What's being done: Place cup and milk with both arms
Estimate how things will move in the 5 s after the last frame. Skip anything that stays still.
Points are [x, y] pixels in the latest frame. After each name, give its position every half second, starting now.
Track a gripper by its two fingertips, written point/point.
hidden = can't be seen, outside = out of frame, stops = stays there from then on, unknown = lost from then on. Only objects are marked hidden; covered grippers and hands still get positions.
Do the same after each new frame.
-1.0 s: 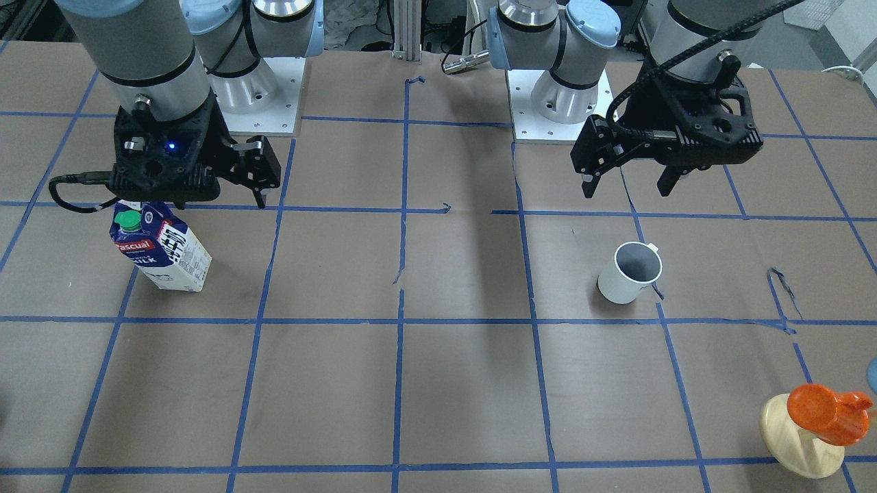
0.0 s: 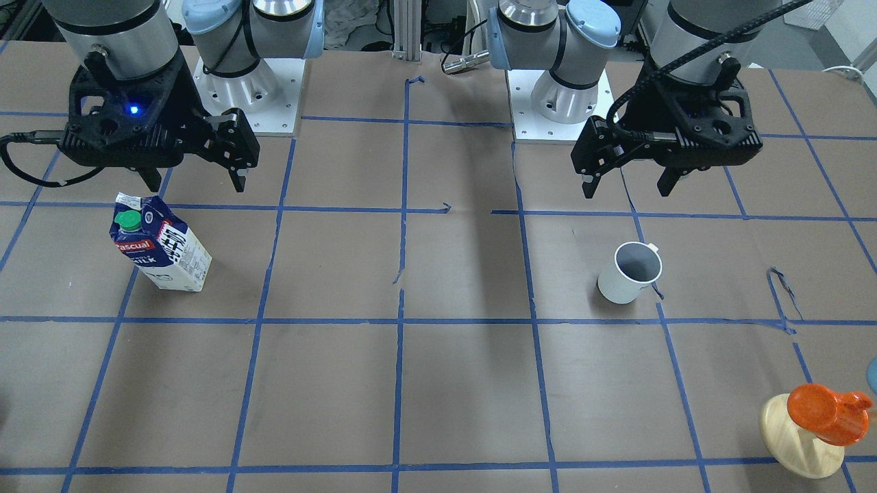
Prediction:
white mug: [629, 273] [629, 273] [629, 273] [629, 273] [629, 273] [629, 273] [629, 273] [573, 274] [509, 275] [440, 264] [406, 256]
robot's left gripper: [658, 191]/[589, 193] [659, 191]/[591, 194] [663, 192]/[595, 194] [690, 197]/[623, 196] [720, 235]/[666, 230] [692, 266]/[645, 259] [665, 268]/[634, 263] [642, 269]/[639, 269] [558, 273]/[556, 273] [452, 253]/[449, 253] [424, 240]/[422, 240]
robot's right gripper: [238, 186]/[161, 185] [240, 186]/[164, 186] [240, 186]/[163, 186] [240, 186]/[163, 186] [241, 186]/[165, 186] [241, 188]/[166, 187] [218, 197]/[146, 194] [186, 201]/[114, 200] [161, 197]/[97, 199] [162, 202]/[108, 203] [167, 212]/[127, 212]

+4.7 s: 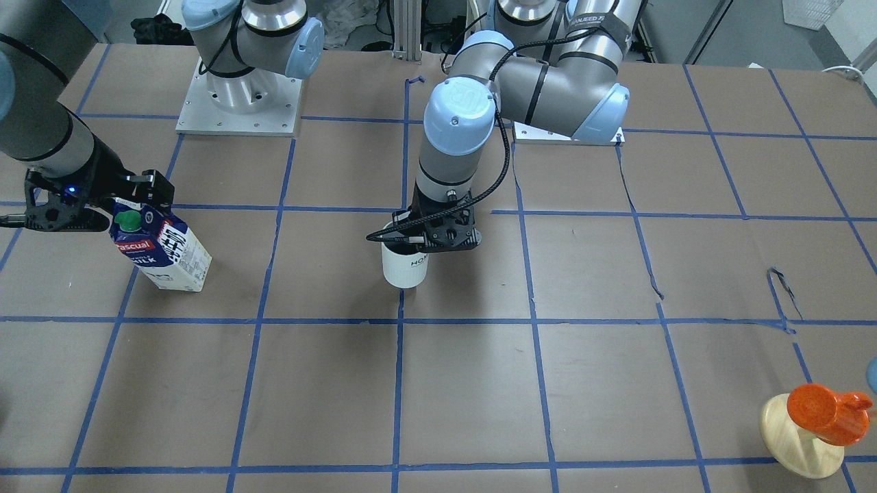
blue and white milk carton: [162, 245] [160, 246] [159, 247] [158, 248] [254, 246] [322, 245] [346, 244] stops
robot's left gripper: [430, 245]/[427, 245] [425, 240]/[421, 240] [465, 244]/[429, 243] [596, 210]/[527, 201] [684, 199]/[610, 187] [679, 201]/[606, 189] [670, 201]/[599, 190] [668, 202]/[598, 192] [668, 203]/[597, 193] [666, 204]/[595, 194] [660, 202]/[591, 193]
robot's right gripper: [167, 208]/[118, 209] [163, 213]/[130, 213] [151, 213]/[128, 213] [166, 212]/[143, 212] [270, 208]/[247, 209] [333, 206]/[311, 207] [353, 206]/[332, 206] [359, 205]/[337, 205] [364, 208]/[319, 207] [325, 198]/[259, 192] [244, 176]/[173, 168]

